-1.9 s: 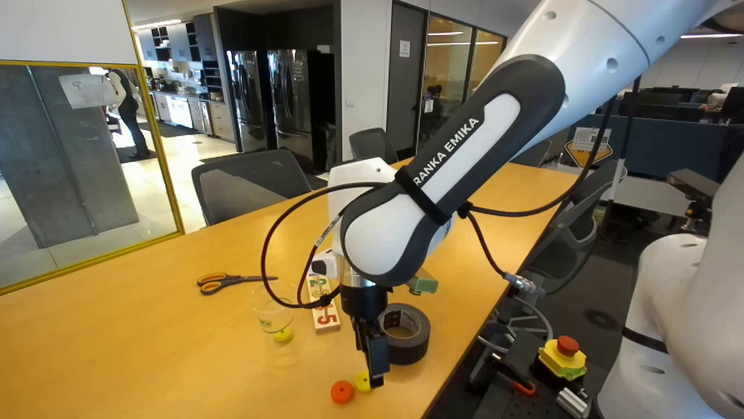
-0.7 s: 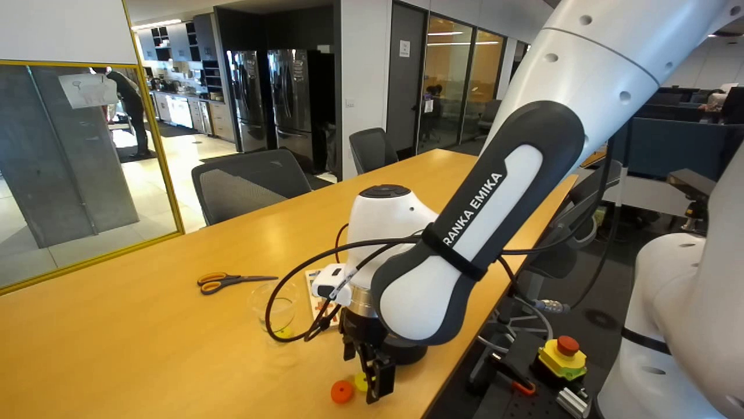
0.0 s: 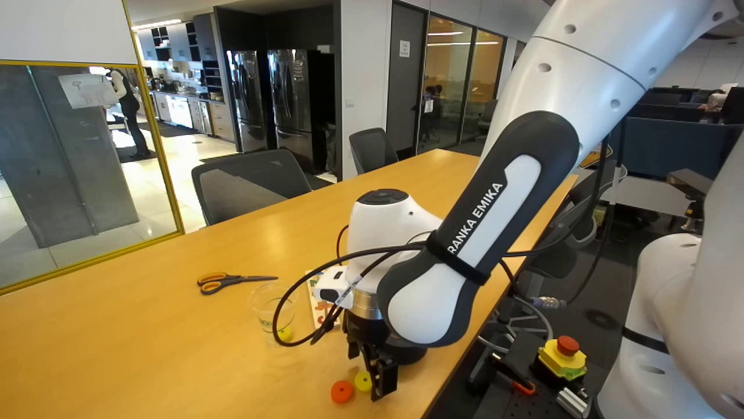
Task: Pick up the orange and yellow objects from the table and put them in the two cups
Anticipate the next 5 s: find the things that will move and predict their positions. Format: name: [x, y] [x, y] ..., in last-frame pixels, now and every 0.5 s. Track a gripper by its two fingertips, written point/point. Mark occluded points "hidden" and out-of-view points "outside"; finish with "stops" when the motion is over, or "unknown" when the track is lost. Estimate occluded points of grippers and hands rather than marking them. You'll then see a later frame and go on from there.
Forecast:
small yellow ring: [364, 382] [361, 374] [358, 367] [353, 356] [321, 300] [297, 288] [278, 290] [276, 322] stops
gripper: [353, 358]/[375, 396] [356, 358]/[378, 396] [359, 368]/[369, 387] [352, 348]/[359, 364] [323, 285]/[326, 300] [300, 278]/[300, 292] [281, 280]/[279, 293] [279, 277]/[274, 298] [293, 265]/[281, 294] [331, 283]/[308, 317] [365, 329]/[334, 367]

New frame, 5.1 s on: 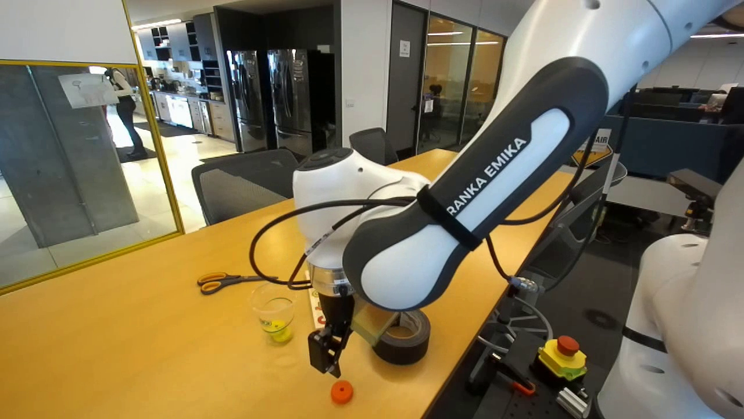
small orange ring: [342, 392] [342, 392] [342, 392] [343, 391] [343, 391] [345, 388] [356, 358] [339, 284] [359, 243] [377, 230] hidden
gripper: [367, 333]/[335, 371] [370, 355]/[335, 387] [367, 367]/[333, 398] [365, 371]/[332, 404] [359, 372]/[327, 405] [349, 378]/[333, 397] [359, 349]/[346, 365] [344, 280]/[331, 291] [368, 235]/[356, 242] [385, 225]/[373, 231] [393, 227]/[380, 233]

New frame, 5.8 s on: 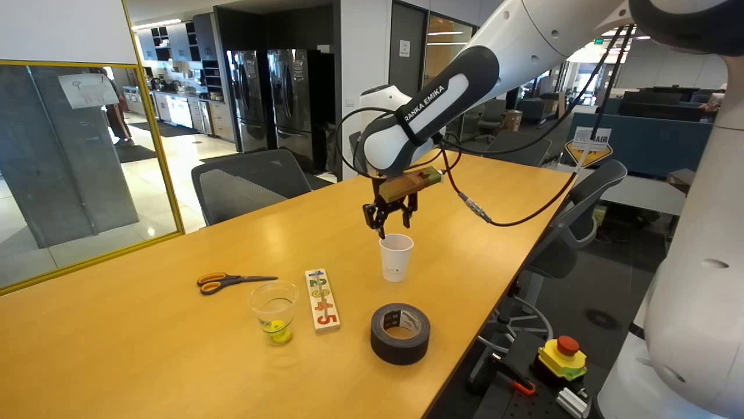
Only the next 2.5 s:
gripper: [406, 226]/[384, 237] [409, 221]/[382, 236] [428, 205]/[402, 223] [459, 191]/[444, 210] [459, 191]/[457, 210] [459, 197]/[453, 214]

